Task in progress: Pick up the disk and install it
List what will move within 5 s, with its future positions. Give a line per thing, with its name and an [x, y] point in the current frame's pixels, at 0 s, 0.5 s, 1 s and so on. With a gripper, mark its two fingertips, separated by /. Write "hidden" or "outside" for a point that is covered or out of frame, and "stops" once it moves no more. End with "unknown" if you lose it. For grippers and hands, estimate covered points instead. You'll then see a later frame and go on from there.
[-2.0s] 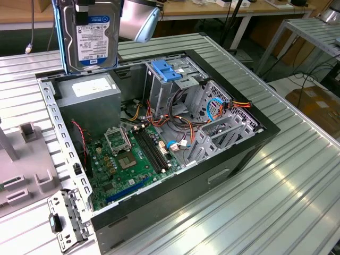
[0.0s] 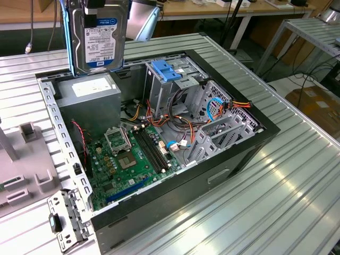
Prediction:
hard disk in blue caddy: [97, 37] [99, 38] [101, 38] [104, 39] [106, 40] [108, 41] [110, 43] [112, 44] [114, 45] [117, 47] [120, 49]
gripper: [89, 25]/[95, 33] [91, 25]/[98, 34] [94, 26]/[100, 35] [95, 27]/[102, 36] [98, 29]/[104, 37] [99, 30]/[106, 38] [101, 31]/[108, 40] [103, 32]/[110, 41] [105, 34]/[112, 42] [108, 35]/[115, 44] [113, 38]/[119, 47]

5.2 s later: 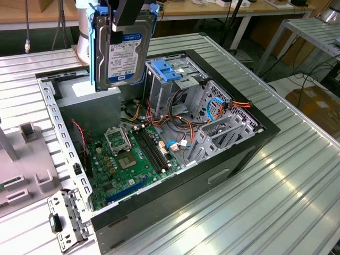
hard disk in blue caddy: [121, 49] [123, 51] [125, 52] [127, 53] [129, 55] [131, 56] [134, 58] [136, 60] [139, 62] [141, 63] [143, 65]
gripper: [114, 39]/[121, 48] [115, 40]/[122, 49] [117, 41]/[124, 50] [119, 42]/[127, 52] [121, 44]/[129, 53] [123, 45]/[131, 54] [126, 47]/[134, 56] [128, 48]/[136, 58] [131, 50]/[138, 60] [133, 52]/[141, 61] [135, 53]/[143, 63]

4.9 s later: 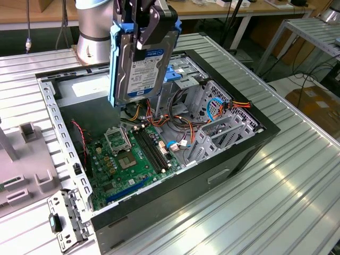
hard disk in blue caddy: [143, 65] [145, 67] [148, 68] [150, 70] [152, 72] [155, 74] [157, 76] [159, 78] [161, 79] [163, 81] [165, 83]
gripper: [135, 53]/[143, 63] [137, 55]/[145, 65] [140, 57]/[148, 67] [143, 58]/[151, 69] [145, 60]/[153, 70] [147, 62]/[155, 72] [149, 63]/[158, 74] [151, 64]/[159, 75] [153, 66]/[162, 77] [155, 68]/[164, 79] [158, 69]/[167, 80]

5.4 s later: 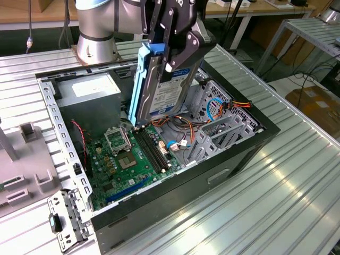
hard disk in blue caddy: [166, 84] [170, 88] [173, 92] [176, 95] [182, 100] [191, 105] [196, 108] [202, 109] [208, 110] [213, 110] [217, 109]
gripper: [160, 71]/[169, 82] [162, 73]/[172, 84] [166, 76]/[176, 88] [170, 80]/[180, 92] [177, 84]/[187, 96] [187, 89]/[197, 102] [194, 93]/[204, 105] [199, 95]/[210, 107] [206, 96]/[217, 108] [209, 95]/[220, 107] [213, 94]/[224, 107]

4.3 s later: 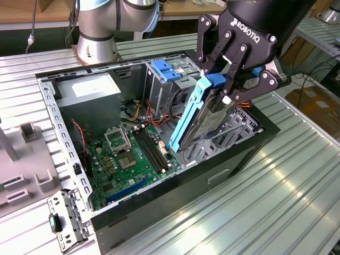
hard disk in blue caddy: [211, 110] [215, 109] [219, 108] [222, 107] [226, 106] [231, 104] [236, 103] [241, 101] [244, 99] [246, 97] [249, 95]
gripper: [208, 95]/[219, 108] [211, 95]/[222, 107] [215, 94]/[226, 106] [219, 94]/[230, 106] [224, 93]/[235, 105] [228, 90]/[239, 102] [235, 89]/[246, 101] [241, 87]/[252, 98] [245, 85]/[256, 97] [247, 82]/[258, 94] [249, 79]/[260, 91]

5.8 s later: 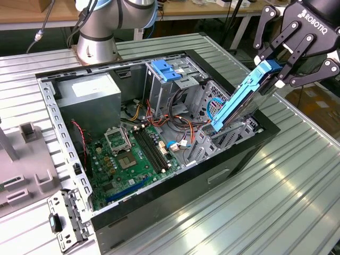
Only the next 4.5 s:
hard disk in blue caddy: [253, 92] [256, 92] [259, 91] [263, 90] [267, 90] [271, 89] [274, 89] [278, 88] [281, 88] [284, 87]
gripper: [255, 77]/[266, 89] [259, 76]/[270, 88] [262, 76]/[273, 87] [266, 75]/[277, 86] [271, 74]/[282, 85] [275, 73]/[285, 84] [279, 73]/[289, 83] [284, 72]/[294, 82] [287, 71]/[298, 81] [290, 70]/[301, 80]

